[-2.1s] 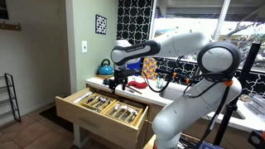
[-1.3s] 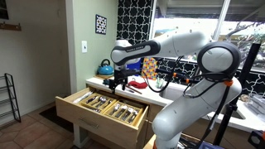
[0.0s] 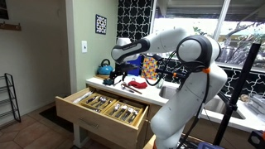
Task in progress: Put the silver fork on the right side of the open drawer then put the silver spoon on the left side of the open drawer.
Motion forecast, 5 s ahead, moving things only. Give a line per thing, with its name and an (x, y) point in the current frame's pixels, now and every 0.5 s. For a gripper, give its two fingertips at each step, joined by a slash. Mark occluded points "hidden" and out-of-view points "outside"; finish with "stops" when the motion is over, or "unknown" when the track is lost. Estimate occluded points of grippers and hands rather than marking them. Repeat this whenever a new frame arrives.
gripper: (123, 81)/(114, 83) (122, 80)/(113, 82) (123, 80)/(114, 82) (123, 82)/(116, 85) (124, 83)/(117, 86) (124, 84)/(118, 86) (127, 85)/(121, 88) (129, 88)/(123, 90) stops

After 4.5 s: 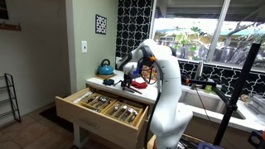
silver fork: (128, 89) (128, 89) (128, 89) (128, 89) (128, 89) (127, 89) (122, 88) (120, 88) (119, 89) (115, 96) (114, 102)
gripper: (128, 88)/(124, 90) (127, 89)/(124, 90) (127, 90)/(124, 91) (128, 90)/(125, 91) (126, 90)/(126, 91) (125, 90)/(125, 90) (121, 88)/(120, 88) (120, 89)/(119, 89) (120, 89)/(119, 89) (115, 96)/(114, 96) (116, 102)/(115, 102)

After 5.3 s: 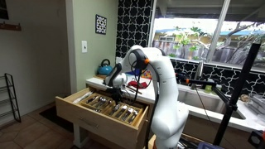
gripper: (118, 105)/(117, 104) (118, 108)/(117, 108) (117, 109)/(116, 109) (116, 110)/(114, 109) (118, 105)/(111, 103) (121, 97)/(113, 97) (122, 95)/(113, 96) (124, 91)/(116, 94) (128, 87)/(121, 90) (132, 86)/(127, 89) (130, 87)/(125, 90)

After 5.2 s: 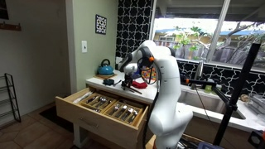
silver spoon: (126, 90) (126, 90) (125, 89) (124, 89) (119, 90) (111, 91) (110, 92) (109, 94) (107, 97) (104, 100) (102, 102)
gripper: (129, 88)/(124, 90) (128, 89)/(124, 90) (125, 90)/(124, 90) (124, 90)/(124, 90) (118, 90)/(117, 90) (111, 91)/(111, 91) (111, 91)/(110, 91) (110, 93)/(110, 93) (109, 98)/(108, 98) (106, 98)/(106, 98) (103, 100)/(103, 100)

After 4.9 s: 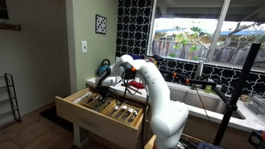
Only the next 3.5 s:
gripper: (104, 99)/(103, 99) (102, 101)/(102, 101) (102, 102)/(101, 102) (104, 101)/(98, 98) (106, 94)/(99, 92) (113, 89)/(104, 88) (118, 87)/(109, 89) (119, 87)/(111, 89)

